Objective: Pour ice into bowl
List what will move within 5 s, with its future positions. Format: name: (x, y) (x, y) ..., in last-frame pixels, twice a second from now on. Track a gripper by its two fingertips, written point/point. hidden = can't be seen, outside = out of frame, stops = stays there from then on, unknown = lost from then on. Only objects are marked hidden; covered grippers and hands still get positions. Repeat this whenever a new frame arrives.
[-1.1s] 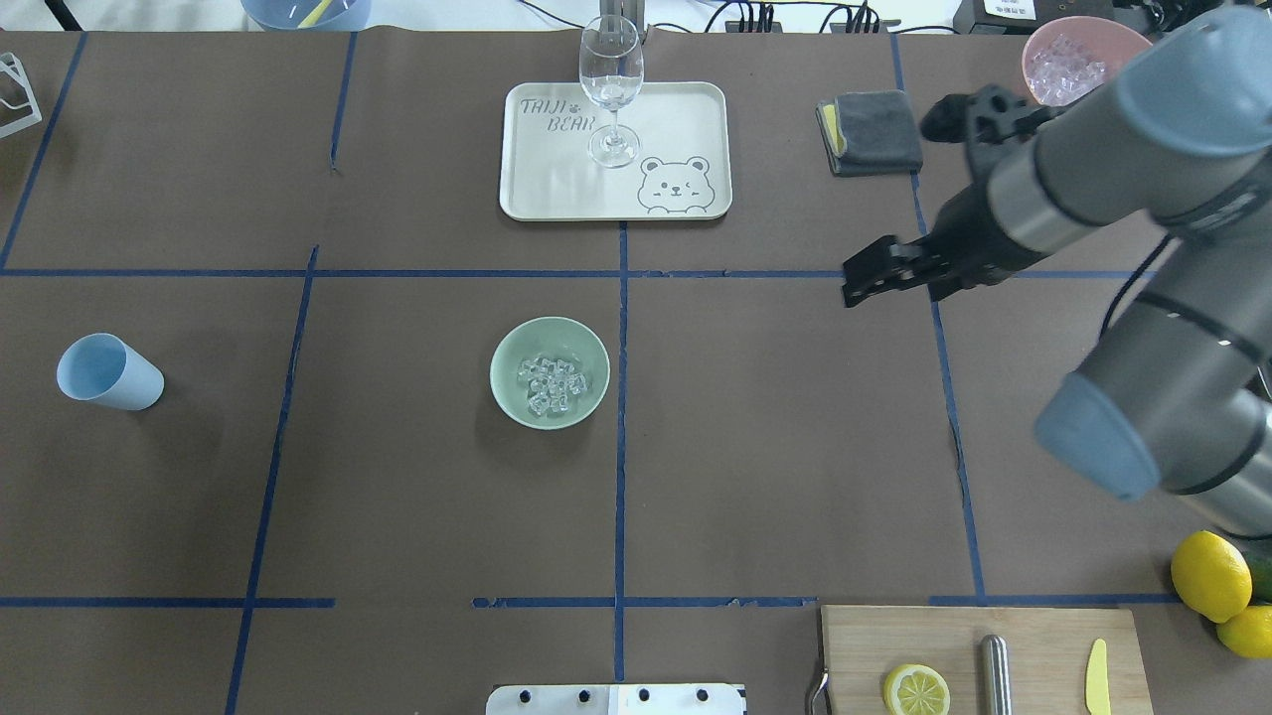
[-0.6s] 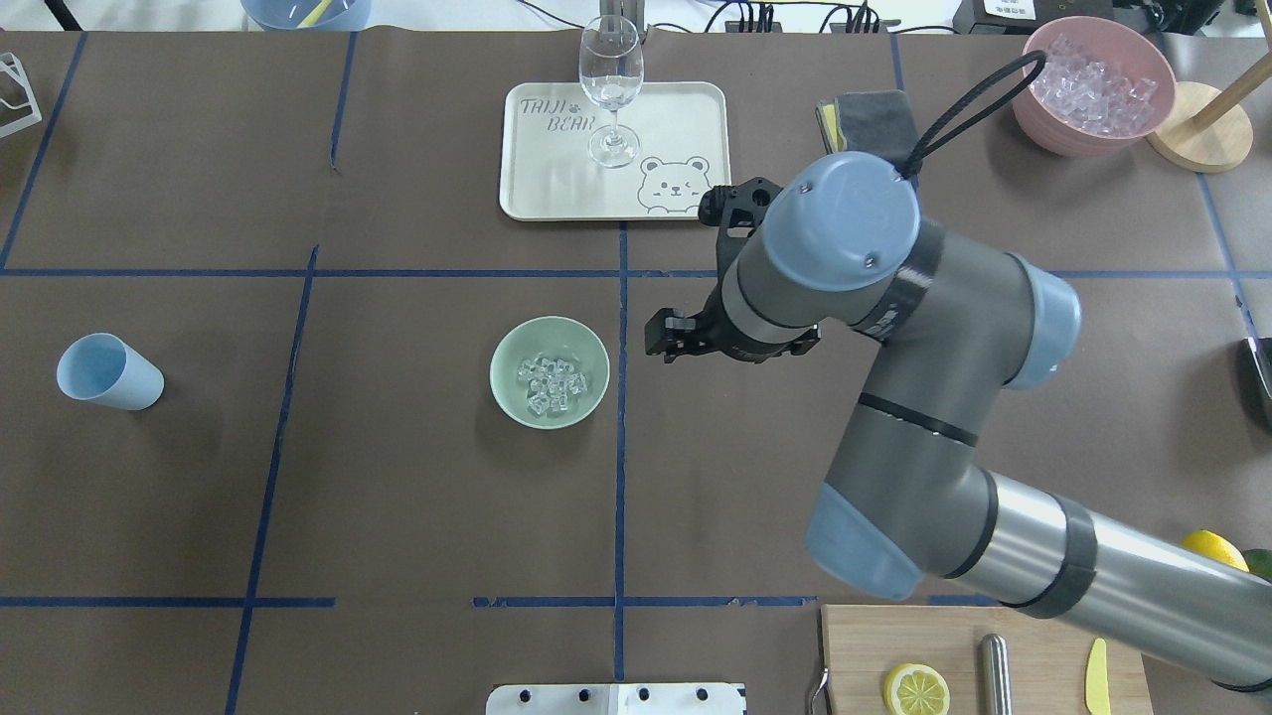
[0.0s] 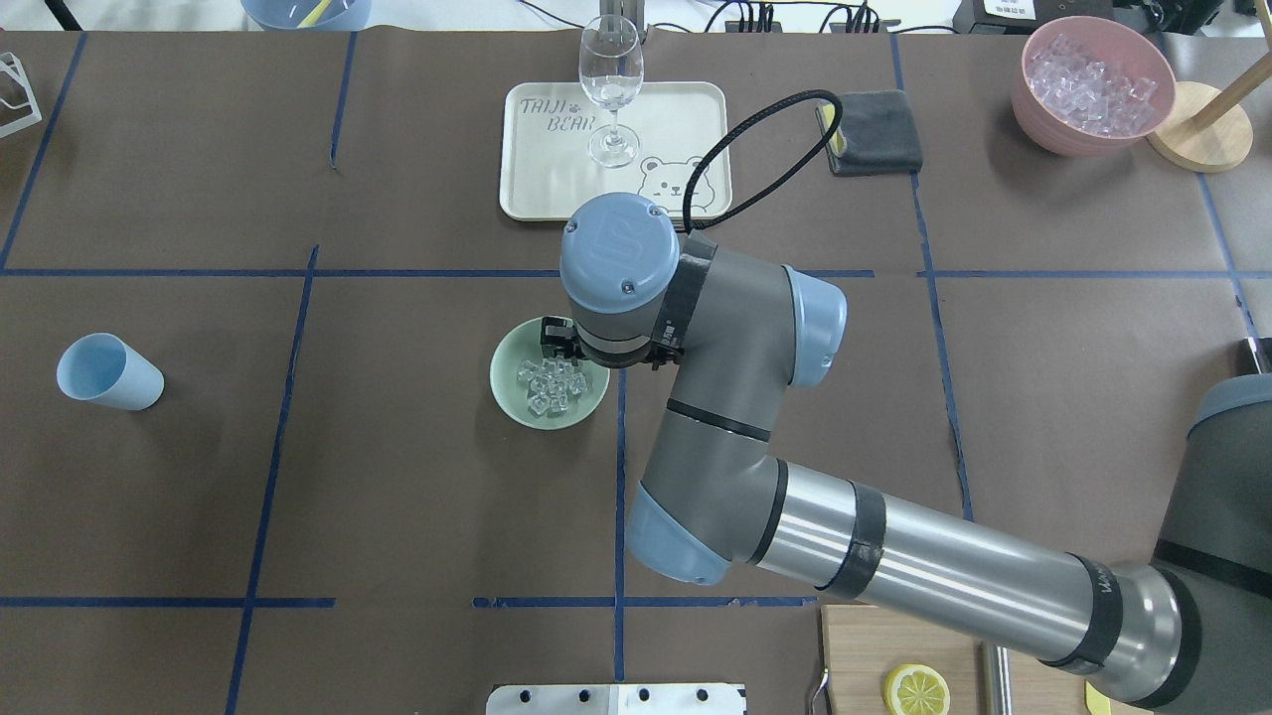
green bowl with ice: (549, 371) (549, 371) (549, 371) (550, 370) (564, 353) (598, 315) (779, 284) (910, 312) (1038, 344) (1105, 363) (1101, 366)
robot's right gripper: (581, 358)/(653, 361) (579, 360)/(646, 363) (590, 369)/(630, 370) (609, 371)/(614, 371) (607, 359)/(611, 360) (659, 316)/(663, 316) (830, 275)/(833, 274) (1052, 275)/(1055, 275) (1145, 336)/(1147, 335) (1152, 351)/(1155, 350) (1139, 356)/(1142, 355)

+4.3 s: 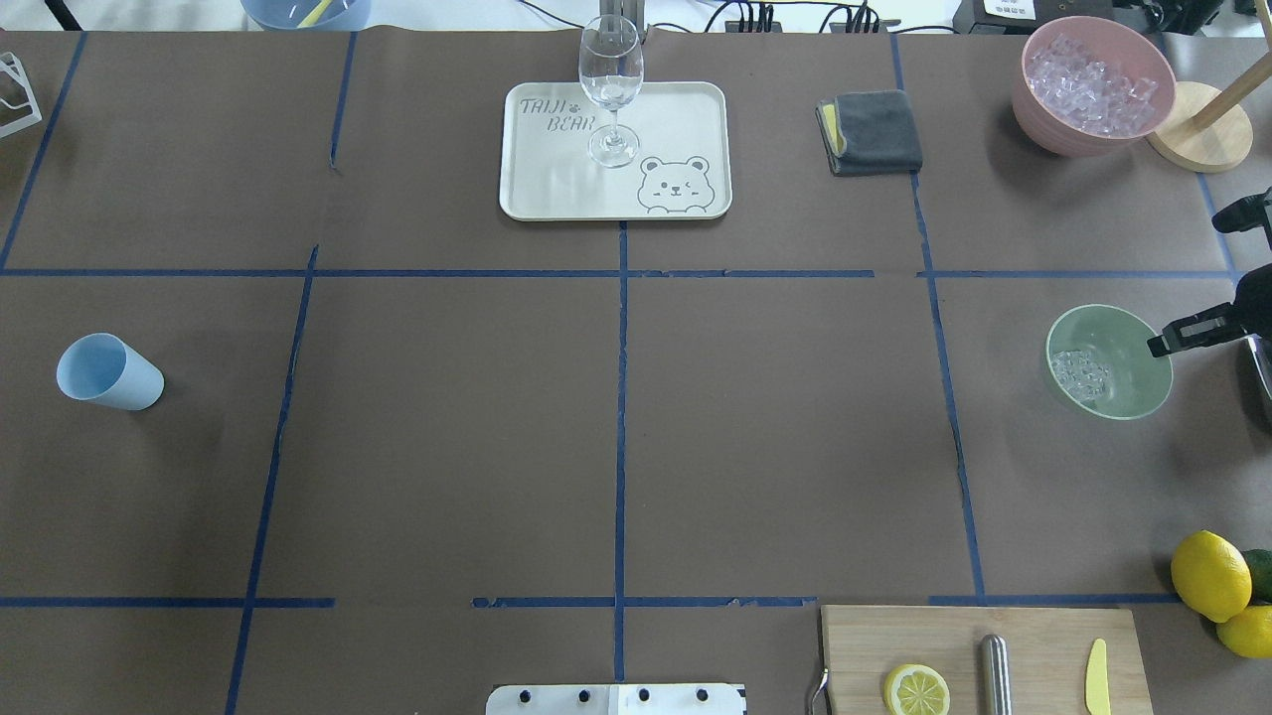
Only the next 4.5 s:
robot's right gripper: (1153, 347)/(1155, 347) (1148, 353)/(1150, 353) (1123, 356)/(1150, 349) (1159, 336)/(1219, 323) outside outside outside outside outside outside

